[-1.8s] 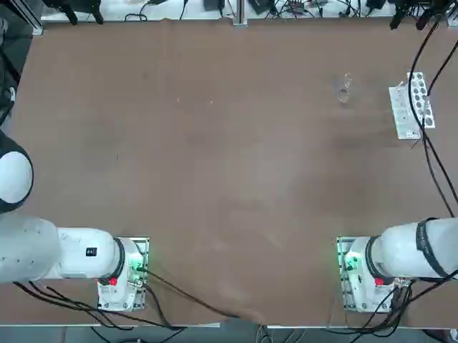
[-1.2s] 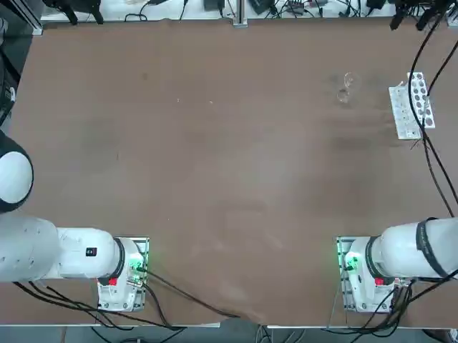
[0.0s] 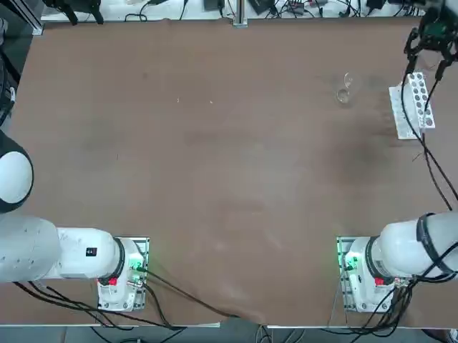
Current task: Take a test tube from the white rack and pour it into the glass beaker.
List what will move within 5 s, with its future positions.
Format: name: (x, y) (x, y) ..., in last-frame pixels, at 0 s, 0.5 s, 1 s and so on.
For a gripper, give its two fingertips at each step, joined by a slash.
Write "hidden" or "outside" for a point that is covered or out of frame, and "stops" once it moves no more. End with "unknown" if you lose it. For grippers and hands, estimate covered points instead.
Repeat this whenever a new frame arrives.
right gripper: (409, 73)/(438, 80) (415, 77)/(436, 88) (412, 80)/(431, 92) (408, 84)/(425, 96) (407, 86)/(423, 99) (406, 88)/(421, 101) (406, 89)/(420, 102) (406, 90)/(420, 103) (408, 91)/(419, 102) (410, 94)/(416, 100) (411, 95)/(415, 99)

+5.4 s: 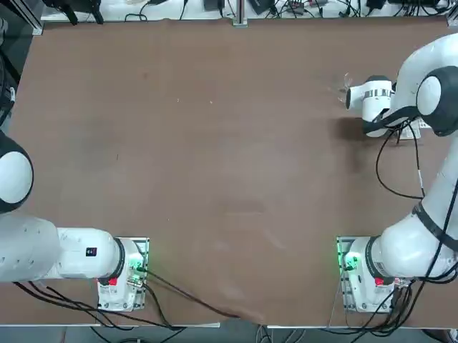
clear glass test tube: hidden hidden hidden hidden hidden (360, 77) (343, 72) (341, 74) (339, 76) (338, 78) (336, 80)
right gripper: (411, 95)/(415, 99) (411, 90)/(416, 95) (413, 81)/(417, 85) (407, 68)/(411, 73) (390, 70)/(394, 71) (372, 76)/(376, 74) (353, 72)/(356, 70) (350, 74)/(354, 71) (349, 77)/(352, 74) (347, 80)/(350, 77) (346, 83)/(349, 79)

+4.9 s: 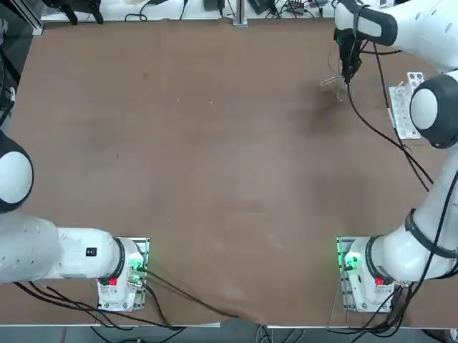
clear glass test tube: (336, 79) (336, 80) (336, 81) (336, 81) (337, 79) (338, 77) (339, 76) (341, 76) (347, 74) hidden hidden
right gripper: (346, 83)/(349, 79) (345, 85)/(348, 80) (345, 86)/(347, 81) (345, 87)/(347, 81) (346, 86)/(347, 80) (347, 85)/(348, 79) (348, 84)/(349, 78) (349, 84)/(351, 78) (353, 81)/(355, 76) (375, 75)/(378, 70) (397, 69)/(400, 64)

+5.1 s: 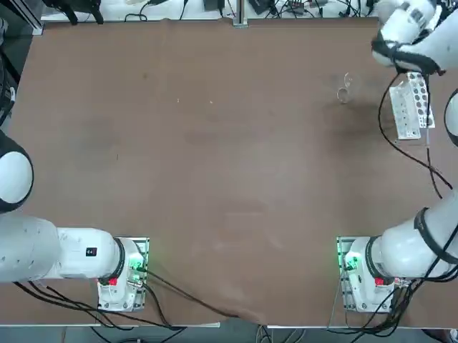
right gripper: (403, 67)/(406, 63) (413, 77)/(416, 72) (417, 84)/(420, 79) (416, 87)/(419, 83) (415, 89)/(418, 85) (414, 90)/(417, 86) (413, 90)/(416, 86) (413, 91)/(416, 87) (412, 93)/(415, 89) (411, 95)/(414, 90) (410, 97)/(414, 89)

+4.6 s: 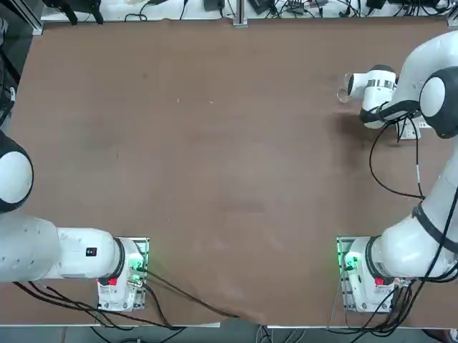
right gripper: (411, 95)/(414, 91) (410, 97)/(414, 89) (408, 100)/(414, 87) (407, 98)/(413, 83) (405, 91)/(411, 75) (403, 84)/(410, 67) (401, 77)/(409, 58) (402, 78)/(410, 59) (407, 86)/(414, 68) (407, 90)/(414, 72) (407, 91)/(413, 74)

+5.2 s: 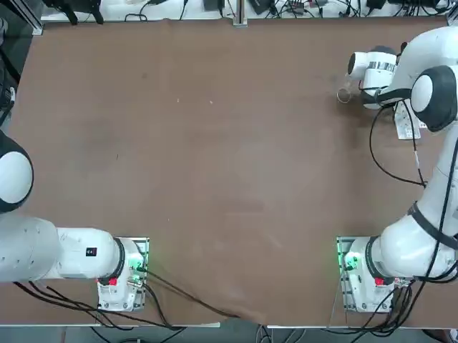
clear glass test tube: hidden hidden hidden hidden hidden hidden hidden hidden (380, 71) (370, 71) (361, 71)
right gripper: (407, 92)/(413, 76) (407, 92)/(413, 76) (407, 90)/(412, 80) (408, 88)/(411, 84) (408, 87)/(411, 83) (410, 81)/(413, 77) (414, 72)/(417, 68) (411, 64)/(414, 59) (396, 63)/(399, 59) (382, 64)/(385, 60) (377, 66)/(381, 63)

